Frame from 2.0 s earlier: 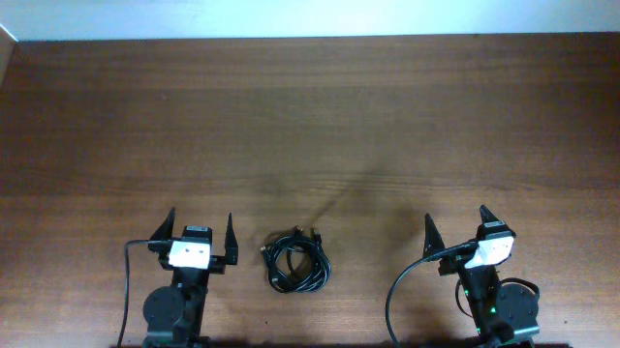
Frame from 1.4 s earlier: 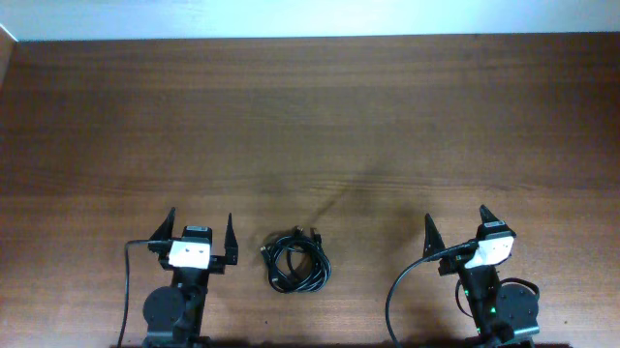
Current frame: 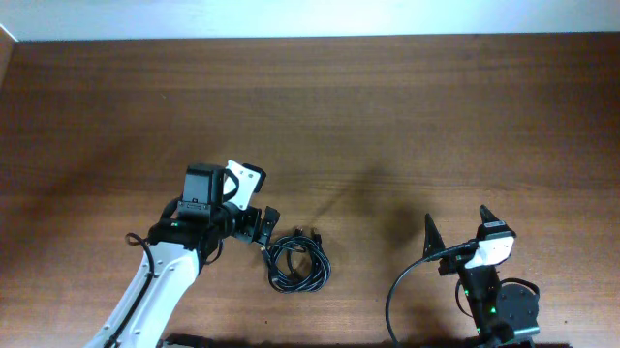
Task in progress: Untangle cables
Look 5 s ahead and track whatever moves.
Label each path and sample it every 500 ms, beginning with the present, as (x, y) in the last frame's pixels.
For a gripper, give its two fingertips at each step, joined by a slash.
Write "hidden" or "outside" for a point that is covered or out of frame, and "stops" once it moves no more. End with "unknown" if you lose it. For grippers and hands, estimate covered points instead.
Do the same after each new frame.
black cable bundle: (296, 261) (296, 261) (296, 261) (296, 261) (296, 261) (296, 261) (296, 261) (296, 261) (304, 252) (342, 210) (349, 200)
robot's left gripper: (239, 201)/(278, 217) (239, 200)/(279, 216) (245, 196)/(283, 213) (274, 204)/(304, 232) (285, 208)/(312, 238) (272, 205)/(302, 235) (284, 231)/(305, 269) (288, 240)/(297, 260) (305, 206)/(307, 209) (321, 187)/(324, 189) (327, 189)/(331, 190)
robot's right gripper: (428, 214)/(478, 207) (428, 214)/(478, 207) (428, 214)/(478, 207) (428, 214)/(478, 207) (428, 214)/(478, 207) (428, 214)/(478, 207) (428, 214)/(478, 207) (428, 214)/(478, 207) (428, 214)/(478, 207) (428, 214)/(478, 206) (412, 228)/(448, 221)

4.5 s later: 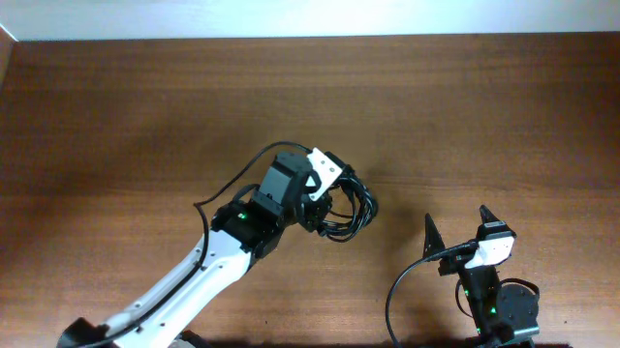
black cable bundle: (345, 207) (350, 199) (351, 190) (349, 191) (287, 170) (332, 176) (360, 201) (353, 194) (343, 184) (359, 201) (359, 199)
robot's left gripper: (323, 186)/(326, 188) (327, 189)/(331, 190) (327, 186)/(331, 187) (318, 181)/(321, 181) (259, 181)/(262, 178) (301, 171)/(304, 170) (340, 194)/(343, 194) (339, 187)/(342, 188) (324, 181)/(327, 182) (337, 190)/(337, 190) (336, 190)/(337, 190)
robot's right gripper: (428, 214)/(478, 206) (412, 225)/(449, 221) (347, 205)/(352, 204) (356, 209)/(356, 209) (392, 208)/(392, 208) (382, 213)/(403, 210) (358, 218)/(379, 208) (379, 216)/(379, 216) (383, 224)/(413, 213) (369, 214)/(386, 209) (377, 211)/(377, 210)

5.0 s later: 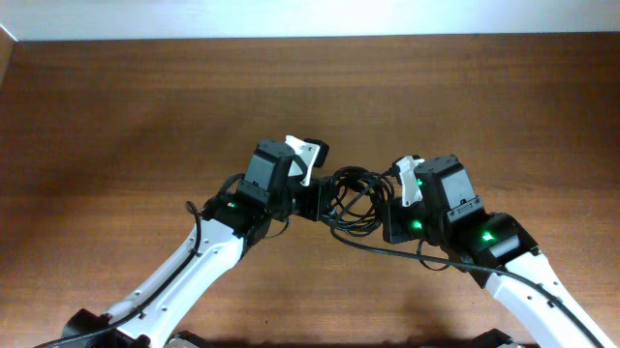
black cable bundle: (359, 200) (354, 189) (347, 186) (350, 190) (350, 190) (347, 187) (345, 184) (344, 188) (360, 201) (370, 212) (375, 223)
robot's left gripper: (336, 190)/(337, 190) (327, 181)/(328, 181) (319, 179)/(320, 179) (325, 183)/(326, 183) (336, 191)/(337, 191) (338, 189)/(339, 190) (314, 181)/(315, 181) (317, 184)/(318, 184) (340, 188)/(341, 189) (350, 196)/(351, 196) (360, 207)/(361, 208)
robot's right gripper: (376, 211)/(378, 210) (388, 217)/(388, 217) (390, 208)/(410, 208) (365, 204)/(380, 204) (363, 204)/(378, 203) (371, 204)/(371, 204) (379, 209)/(380, 209) (378, 210)/(414, 215) (367, 206)/(398, 208) (368, 212)/(398, 213) (378, 213)/(400, 213)

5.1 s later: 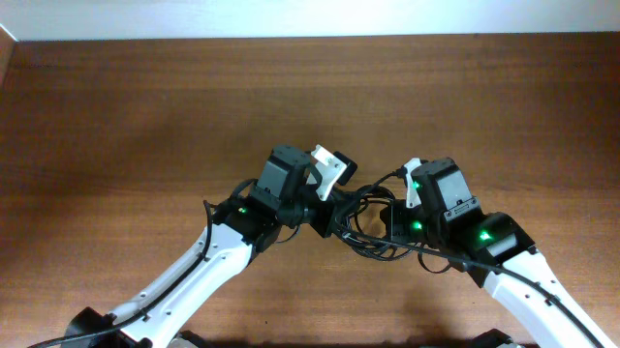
black cable bundle: (376, 224) (394, 223) (400, 244) (392, 260) (389, 262) (386, 254) (376, 271) (373, 263) (366, 242) (356, 224) (359, 236)
robot's left gripper: (358, 205)/(360, 206) (328, 181)/(364, 205) (351, 218)/(367, 247) (371, 182)/(383, 232) (358, 208)/(372, 253) (347, 211)/(350, 265) (363, 230)/(355, 289) (360, 256)/(359, 261) (348, 230)/(349, 232) (341, 215)/(341, 217) (343, 230)/(343, 232)
robot's right gripper: (384, 213)/(391, 213) (408, 215)/(408, 215) (415, 234)/(416, 234) (402, 253)/(403, 252) (402, 248)/(403, 247) (397, 243)/(397, 243) (384, 255)/(384, 255) (379, 256)/(379, 255) (374, 256)/(404, 227) (393, 230)/(436, 219) (391, 223)/(439, 217)

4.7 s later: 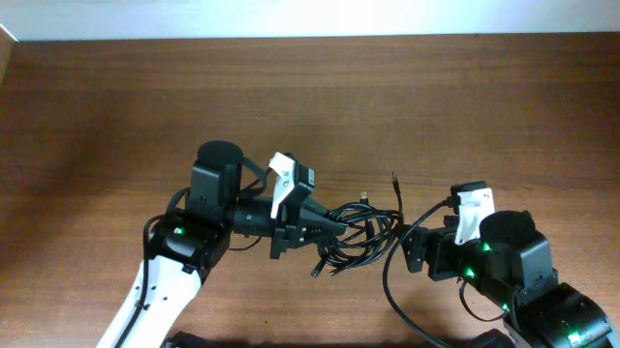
black cable bundle: (359, 235) (359, 236) (355, 231) (357, 227) (370, 231) (370, 225) (364, 251) (365, 245) (372, 232) (380, 221) (389, 201)
robot's left gripper: (343, 226)/(343, 228) (343, 230)/(343, 232) (337, 219)/(338, 221) (338, 217)/(339, 219) (366, 237)/(366, 239) (366, 239)/(366, 242) (350, 253)/(350, 255) (351, 224)/(351, 226) (325, 188)/(326, 191) (335, 230)/(334, 233) (339, 185)/(351, 236)
robot's right gripper: (397, 227)/(441, 220) (390, 222)/(437, 218) (420, 218)/(470, 229) (379, 245)/(419, 222) (376, 250)/(415, 224) (388, 227)/(434, 219) (397, 233)/(442, 222) (374, 247)/(409, 221) (377, 254)/(410, 219) (369, 237)/(400, 194) (404, 194)/(404, 194)

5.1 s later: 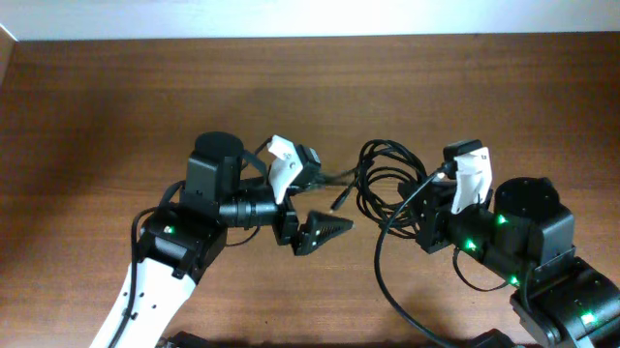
black cable bundle: (391, 189) (388, 215) (387, 222) (383, 212) (388, 220) (381, 222) (377, 217) (395, 205) (360, 242) (362, 236) (337, 184)
robot's left gripper: (330, 182)/(351, 224) (327, 185)/(339, 250) (330, 198)/(330, 198) (300, 215)/(300, 215) (370, 195)/(370, 195) (292, 209)/(292, 209) (282, 242)/(282, 242) (281, 198)/(320, 233) (324, 230)/(325, 230) (323, 221)/(324, 222) (301, 184)/(301, 184)
robot's right gripper: (404, 185)/(404, 185) (399, 213)/(400, 213) (409, 222)/(410, 222) (396, 205)/(397, 204) (405, 220)/(405, 220) (408, 218)/(409, 218) (405, 207)/(405, 207) (414, 203)/(414, 203) (373, 243)/(373, 242) (370, 265)/(396, 223) (368, 224)/(409, 210)

